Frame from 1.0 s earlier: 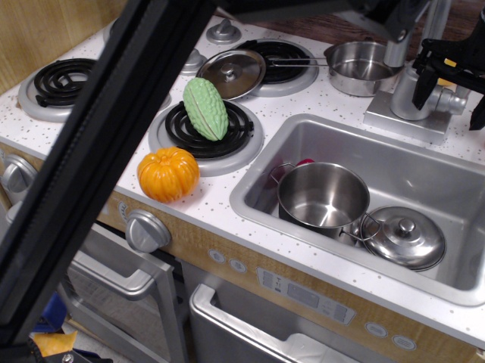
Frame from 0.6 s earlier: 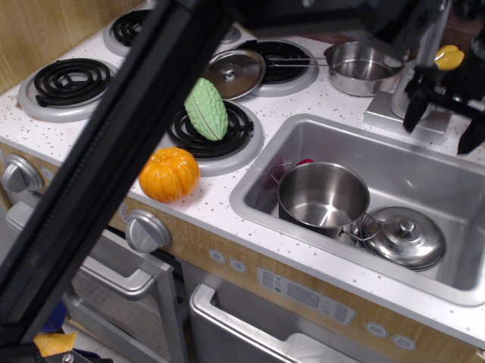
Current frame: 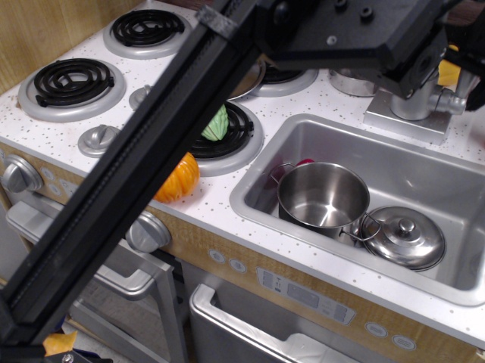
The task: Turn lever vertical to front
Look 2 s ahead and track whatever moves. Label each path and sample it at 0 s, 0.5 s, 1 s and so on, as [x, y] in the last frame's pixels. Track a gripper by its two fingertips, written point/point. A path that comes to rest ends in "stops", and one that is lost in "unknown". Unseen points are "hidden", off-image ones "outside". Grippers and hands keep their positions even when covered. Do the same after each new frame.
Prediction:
black two-finger gripper: [416, 91]/[469, 111] [423, 82]/[476, 101] [430, 76]/[482, 95] outside [421, 82]/[474, 101]

